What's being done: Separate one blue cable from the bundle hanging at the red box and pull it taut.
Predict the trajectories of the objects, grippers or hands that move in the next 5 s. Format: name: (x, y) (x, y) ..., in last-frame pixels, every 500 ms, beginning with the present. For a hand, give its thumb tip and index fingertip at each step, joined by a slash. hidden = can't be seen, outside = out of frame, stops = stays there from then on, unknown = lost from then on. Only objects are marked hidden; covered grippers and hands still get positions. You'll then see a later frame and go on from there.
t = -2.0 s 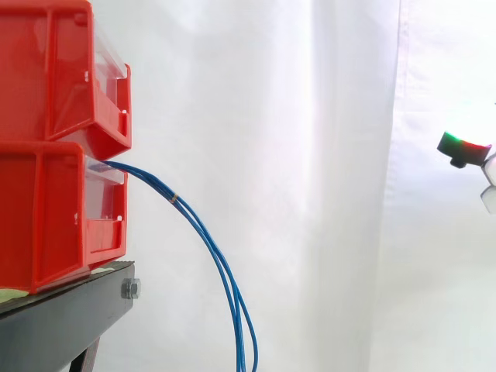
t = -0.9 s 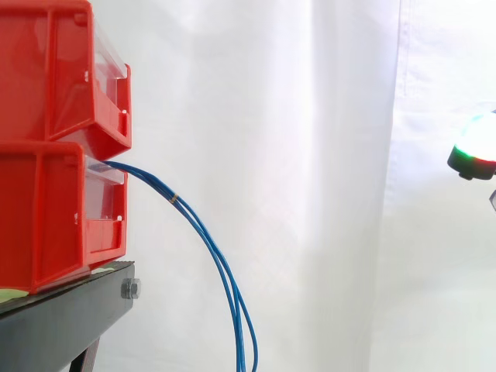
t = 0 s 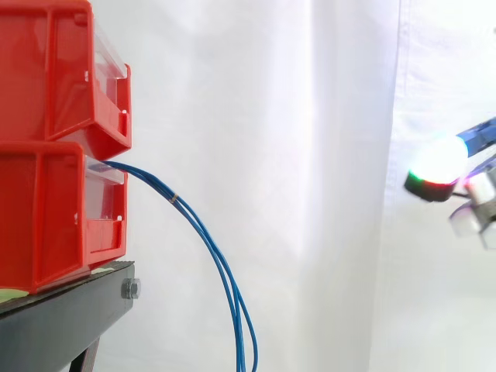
blue cable with yellow mark: (211, 239) (211, 239) (211, 239) (211, 239) (210, 239) (208, 239) (204, 239) (209, 239) (210, 239) (213, 237) (224, 232)
plain blue cable: (205, 242) (205, 242) (205, 242) (205, 242) (205, 242) (202, 243) (200, 243) (204, 242) (205, 242) (208, 240) (221, 233)
plain blue cable: (208, 240) (208, 240) (208, 240) (208, 240) (207, 240) (205, 241) (201, 242) (206, 240) (207, 240) (210, 239) (223, 232)
five-fingered robot hand: (494, 70)/(436, 161) (380, 126)/(314, 226) (349, 83)/(270, 188) (334, 151)/(262, 248) (306, 171)/(233, 268) (281, 174)/(205, 274) (281, 173)/(205, 270) (281, 181)/(209, 271) (267, 184)/(184, 274) (265, 181)/(176, 276) (262, 160)/(180, 232)

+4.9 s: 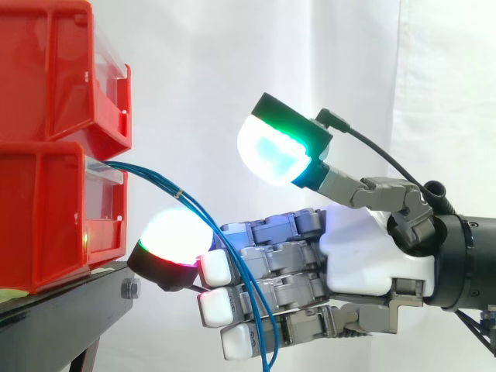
blue cable with yellow mark: (222, 233) (232, 227) (242, 221) (249, 220) (261, 217) (273, 211) (280, 203) (279, 196) (277, 200) (275, 210) (277, 208)
plain blue cable: (219, 234) (229, 230) (237, 226) (242, 223) (251, 218) (263, 209) (271, 199) (272, 194) (271, 200) (266, 206) (268, 205)
plain blue cable: (221, 233) (231, 229) (241, 225) (246, 224) (257, 221) (270, 213) (281, 207) (284, 204) (277, 204) (269, 209) (272, 208)
five-fingered robot hand: (263, 157)/(177, 233) (257, 172)/(188, 226) (254, 184)/(199, 221) (263, 179)/(211, 224) (269, 193)/(223, 223) (283, 196)/(234, 213) (287, 187)/(239, 202) (277, 168)/(235, 196) (270, 166)/(234, 203) (282, 198)/(234, 212) (283, 195)/(239, 210)

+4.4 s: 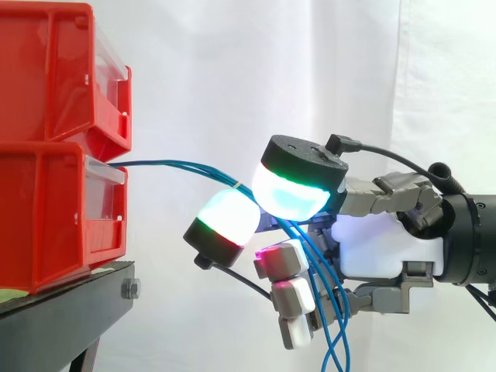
blue cable with yellow mark: (274, 210) (277, 209) (279, 207) (281, 206) (281, 205) (281, 205) (282, 204) (282, 205) (283, 203) stops
plain blue cable: (265, 206) (268, 205) (271, 204) (274, 203) (275, 204) (276, 205) (268, 205) (238, 212) (215, 225) (207, 235) (208, 234)
plain blue cable: (268, 209) (272, 208) (275, 208) (279, 207) (280, 206) (280, 207) (274, 204) (276, 204) (280, 202) (280, 199) (284, 200)
five-fingered robot hand: (281, 199)/(233, 212) (283, 195)/(238, 211) (284, 191)/(242, 209) (286, 188)/(246, 208) (281, 169)/(246, 209) (279, 171)/(246, 211) (288, 195)/(247, 212) (286, 185)/(248, 213) (281, 175)/(251, 211) (283, 177)/(253, 209) (283, 171)/(252, 210)

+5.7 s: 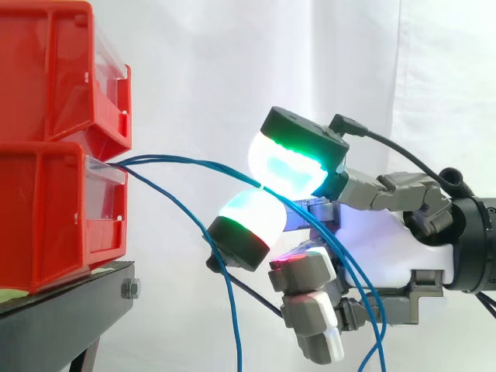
blue cable with yellow mark: (292, 203) (289, 201) (292, 204) (285, 202) (283, 200) (276, 208) (273, 216) (277, 215) (275, 223) (280, 228) (290, 232)
plain blue cable: (207, 234) (205, 236) (204, 237) (203, 237) (203, 237) (200, 238) (195, 240) (196, 241) (197, 242) (195, 243) (191, 243)
plain blue cable: (287, 202) (282, 198) (282, 198) (276, 196) (271, 195) (264, 204) (259, 210) (264, 209) (261, 213) (261, 214) (264, 215)
five-fingered robot hand: (278, 172)/(256, 211) (286, 175)/(257, 208) (289, 177)/(261, 208) (291, 180)/(260, 210) (293, 185)/(260, 213) (282, 189)/(245, 215) (292, 208)/(243, 222) (284, 200)/(252, 227) (302, 233)/(262, 245) (312, 230)/(268, 251) (318, 202)/(272, 250)

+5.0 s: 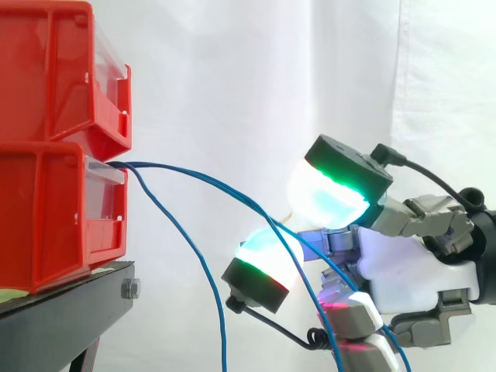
blue cable with yellow mark: (290, 232) (298, 216) (291, 226) (290, 229) (298, 227) (304, 225) (305, 225) stops
plain blue cable: (264, 215) (280, 206) (265, 209) (260, 212) (229, 225) (204, 236) (201, 237) (199, 238) stops
five-fingered robot hand: (318, 202)/(272, 250) (302, 193)/(288, 239) (323, 227)/(292, 254) (323, 228)/(296, 261) (327, 221)/(308, 255) (330, 215)/(318, 249) stops

